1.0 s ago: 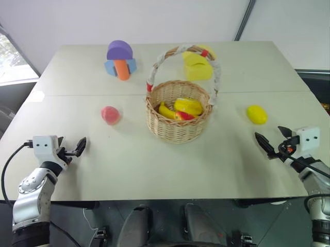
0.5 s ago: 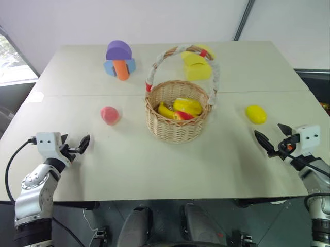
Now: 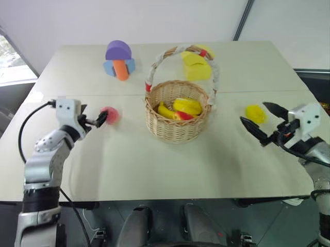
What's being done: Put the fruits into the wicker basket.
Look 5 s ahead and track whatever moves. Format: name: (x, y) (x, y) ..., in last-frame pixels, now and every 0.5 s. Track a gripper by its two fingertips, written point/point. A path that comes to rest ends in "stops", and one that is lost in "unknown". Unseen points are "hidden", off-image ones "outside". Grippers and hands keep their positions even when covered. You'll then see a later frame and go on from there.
pink peach: (110, 115) (110, 115) (111, 115) (160, 101) (166, 108) (163, 113) stops
yellow lemon: (256, 114) hidden hidden hidden (256, 114) (256, 114) (258, 112) (230, 108) (187, 106) (176, 105) (178, 104)
left gripper: (87, 105)/(108, 111) (102, 107)/(120, 113) (106, 109)/(120, 114) (154, 93)/(171, 105) (173, 87)/(190, 104) (176, 102)/(191, 122) (174, 109)/(189, 131) (156, 109)/(171, 127) (146, 106)/(161, 123) (148, 107)/(163, 125) (154, 107)/(169, 125)
right gripper: (240, 117)/(262, 102) (191, 135)/(206, 110) (186, 135)/(200, 109) (196, 125)/(211, 100) (214, 116)/(235, 99) (242, 114)/(259, 107) (249, 114)/(266, 109) (223, 110)/(240, 99) (184, 104)/(202, 87) (201, 109)/(219, 92) (208, 90)/(217, 87)

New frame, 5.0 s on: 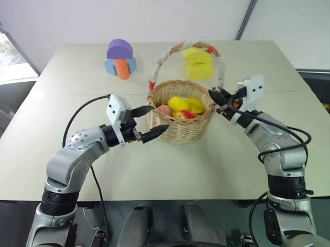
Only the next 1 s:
pink peach: (164, 112) (243, 82) (250, 89)
yellow lemon: (178, 104) (259, 79) (266, 87)
wicker basket: (183, 100) (266, 78) (272, 87)
yellow banana: (172, 113) (250, 86) hidden
yellow starfruit: (190, 105) (274, 87) (279, 96)
red and yellow mango: (187, 116) (259, 90) (265, 97)
left gripper: (154, 107)/(169, 125) (163, 109)/(178, 126) (162, 109)/(176, 127)
right gripper: (208, 90)/(217, 87) (298, 81)/(306, 78) (296, 86)/(321, 81)

